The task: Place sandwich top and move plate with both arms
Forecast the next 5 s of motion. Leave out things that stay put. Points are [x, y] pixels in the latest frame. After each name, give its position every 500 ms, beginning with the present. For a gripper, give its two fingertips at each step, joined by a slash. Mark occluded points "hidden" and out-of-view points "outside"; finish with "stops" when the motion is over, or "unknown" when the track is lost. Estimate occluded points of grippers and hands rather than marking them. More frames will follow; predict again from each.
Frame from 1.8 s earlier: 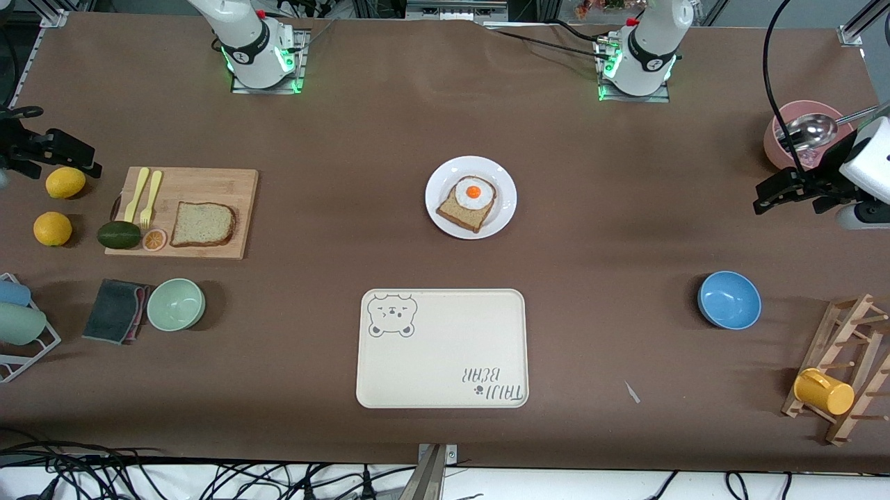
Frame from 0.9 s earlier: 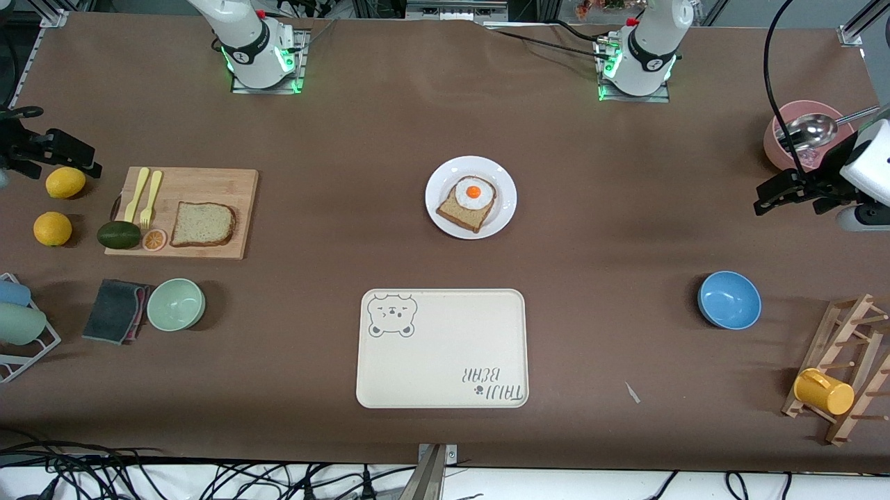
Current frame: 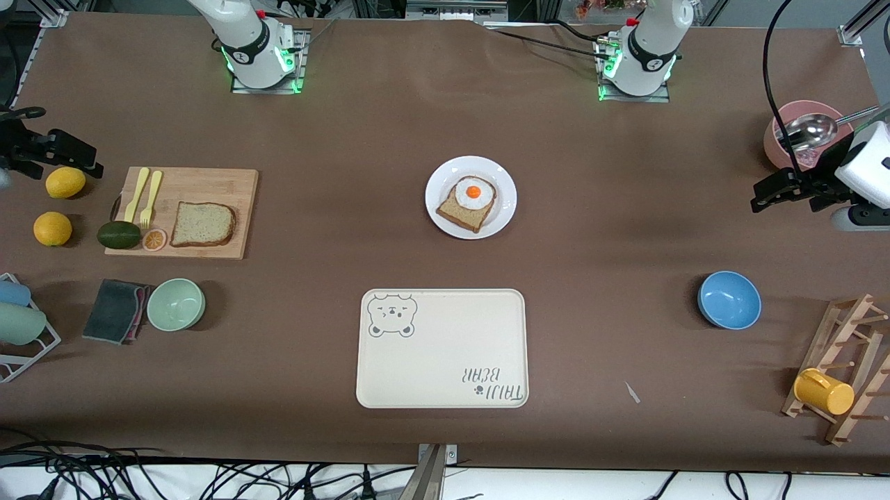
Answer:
plain bread slice: [203, 225] [203, 225] [203, 225] [203, 225] [203, 225] [203, 225] [203, 225] [203, 225] [217, 228] [252, 219] hidden
robot's left gripper: [754, 206]/[808, 206] [754, 207]/[808, 206] [747, 210]/[800, 210] [725, 220]/[774, 220] [685, 227]/[731, 230] [688, 231]/[734, 234] [680, 232]/[722, 234] [667, 233]/[702, 234] [659, 222]/[693, 224] [653, 221]/[682, 225] [634, 221]/[654, 229]
robot's right gripper: [44, 174]/[99, 173] [53, 175]/[107, 174] [97, 185]/[150, 185] [159, 209]/[203, 211] [198, 220]/[226, 221] [213, 227]/[238, 230] [221, 228]/[238, 231] [228, 230]/[230, 230] [235, 229]/[236, 229] [274, 215]/[276, 215] [340, 202]/[342, 202]

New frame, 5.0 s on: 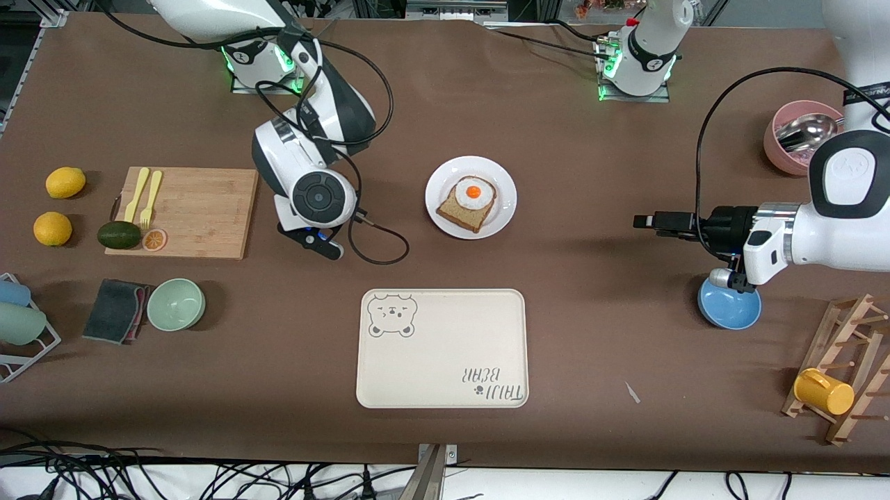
plain bread slice: hidden hidden [447, 174] [459, 188] stops
robot's left gripper: [634, 221]/[655, 229] [616, 231]/[631, 238] [593, 243]/[608, 250] [568, 252]/[584, 258] [561, 254]/[575, 260] [552, 245]/[564, 253] [533, 222]/[544, 232] [515, 202]/[525, 215] [518, 198]/[526, 213] [505, 192]/[515, 208] [498, 191]/[506, 203]
robot's right gripper: [338, 202]/[339, 203] [399, 183]/[400, 184] [447, 199]/[448, 200] [453, 208]/[453, 210] [446, 200]/[453, 225] [410, 210]/[430, 243] [342, 240]/[377, 263] [251, 270]/[295, 275] [147, 283]/[193, 274] [96, 261]/[142, 249] [75, 236]/[125, 225]

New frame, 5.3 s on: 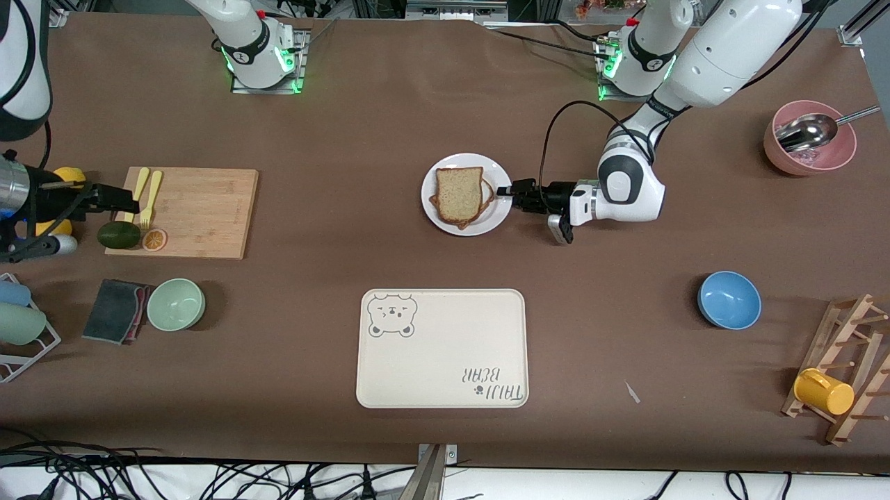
plain bread slice: [459, 193] [456, 191] [462, 190] [455, 208] [449, 226] [445, 269] [442, 312] [440, 339] stops
white round plate: [467, 194] [463, 193] [463, 192] [457, 209] [452, 227] [449, 269] [445, 310] [444, 336] stops
toast with fried egg: [463, 200] [459, 198] [459, 197] [453, 215] [446, 234] [444, 277] [442, 319] [441, 345] stops
robot's left gripper: [497, 192]/[504, 201] [500, 195]/[501, 196] [501, 196]/[501, 197] [501, 205]/[501, 205] [492, 226]/[493, 227] [481, 268]/[481, 268] [485, 314]/[486, 314] [484, 324]/[484, 324] [484, 328]/[485, 328] [480, 331]/[490, 329] [486, 341]/[499, 339]
robot's right gripper: [86, 215]/[136, 208] [77, 180]/[128, 175] [88, 174]/[137, 169] [95, 173]/[145, 167] [87, 174]/[138, 168] [87, 175]/[138, 169] [80, 173]/[132, 169] [76, 170]/[128, 179] [75, 197]/[126, 205] stops

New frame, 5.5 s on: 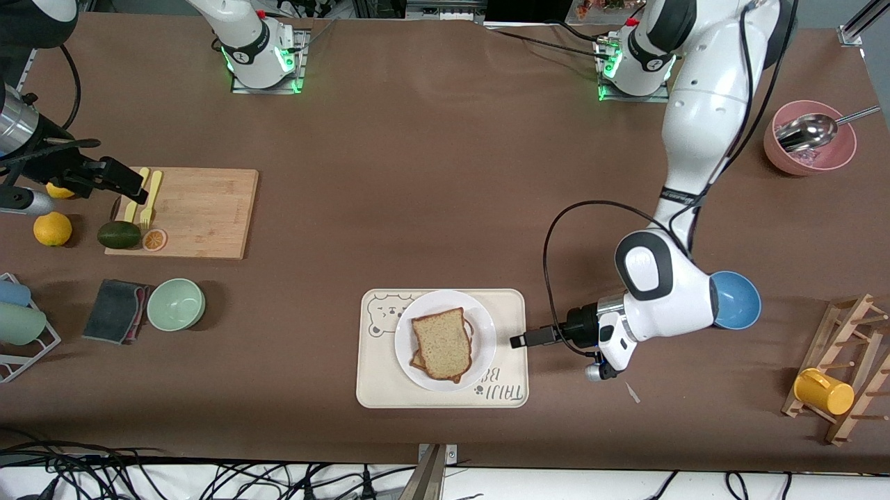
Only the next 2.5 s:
robot's left gripper: [511, 342]/[531, 338] [599, 297]/[633, 299] [677, 265]/[725, 270] [771, 186]/[828, 188] [781, 169]/[839, 169] [797, 178]/[858, 175]
robot's right gripper: [91, 193]/[142, 199] [89, 186]/[141, 191] [84, 186]/[136, 190] [74, 187]/[126, 190] stops

